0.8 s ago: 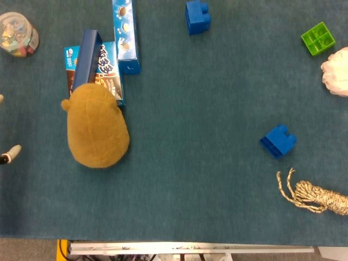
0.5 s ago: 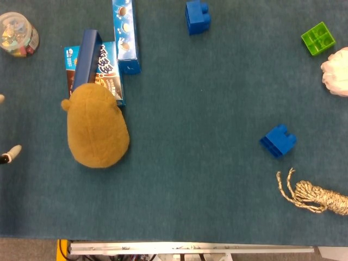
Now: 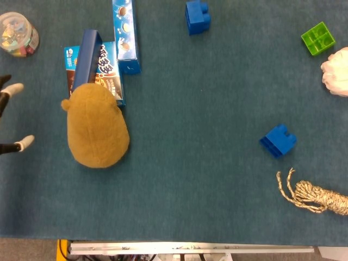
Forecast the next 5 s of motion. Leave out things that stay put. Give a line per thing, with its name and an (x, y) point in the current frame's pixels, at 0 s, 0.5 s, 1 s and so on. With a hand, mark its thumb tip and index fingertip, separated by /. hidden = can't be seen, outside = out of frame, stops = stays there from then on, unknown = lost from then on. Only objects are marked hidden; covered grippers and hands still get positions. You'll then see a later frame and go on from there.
five-fingered robot hand: (33, 137)/(22, 86) (73, 104)/(62, 66) (100, 90)/(91, 62) (116, 98)/(105, 71) (124, 103)/(115, 75) (129, 105)/(121, 77) (125, 102)/(115, 75) (122, 98)/(113, 69) (131, 104)/(121, 69) (125, 99)/(113, 61) (123, 100)/(110, 61)

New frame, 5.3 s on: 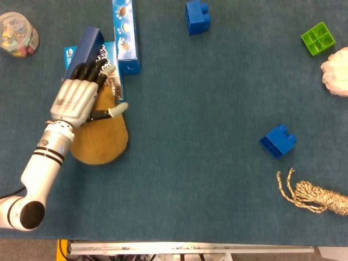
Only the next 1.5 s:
five-fingered robot hand: (127, 104)/(115, 67) (99, 94)/(80, 51) (51, 111)/(30, 62) (16, 136)/(0, 87)

